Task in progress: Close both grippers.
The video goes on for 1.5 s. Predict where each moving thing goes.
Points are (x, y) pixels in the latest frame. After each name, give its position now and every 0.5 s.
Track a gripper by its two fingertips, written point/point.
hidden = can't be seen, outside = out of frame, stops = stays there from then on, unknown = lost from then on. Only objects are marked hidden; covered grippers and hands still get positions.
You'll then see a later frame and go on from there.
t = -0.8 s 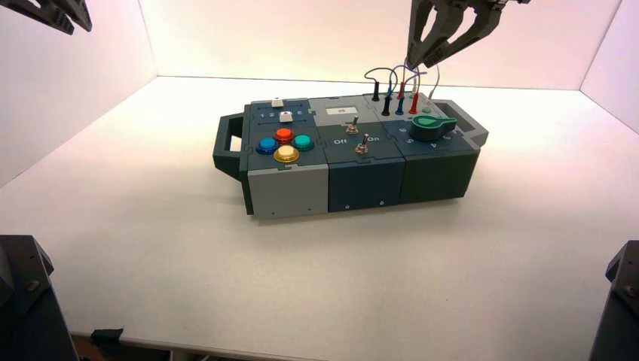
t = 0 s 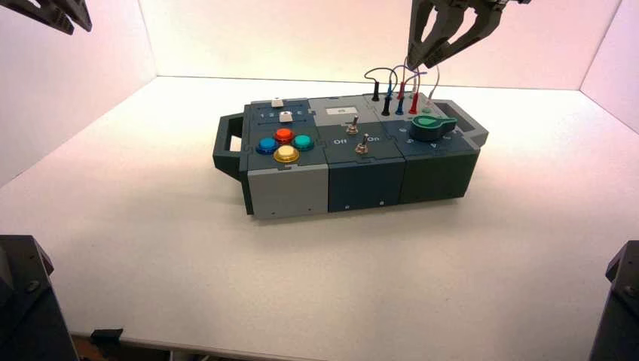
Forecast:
robot's left gripper: (44, 25)/(95, 17) (45, 26)/(95, 18) (72, 22)/(73, 21) (71, 22)/(72, 22)
robot's right gripper: (398, 57)/(445, 56) (398, 57)/(445, 57) (424, 55)/(425, 55) (422, 52)/(424, 52)

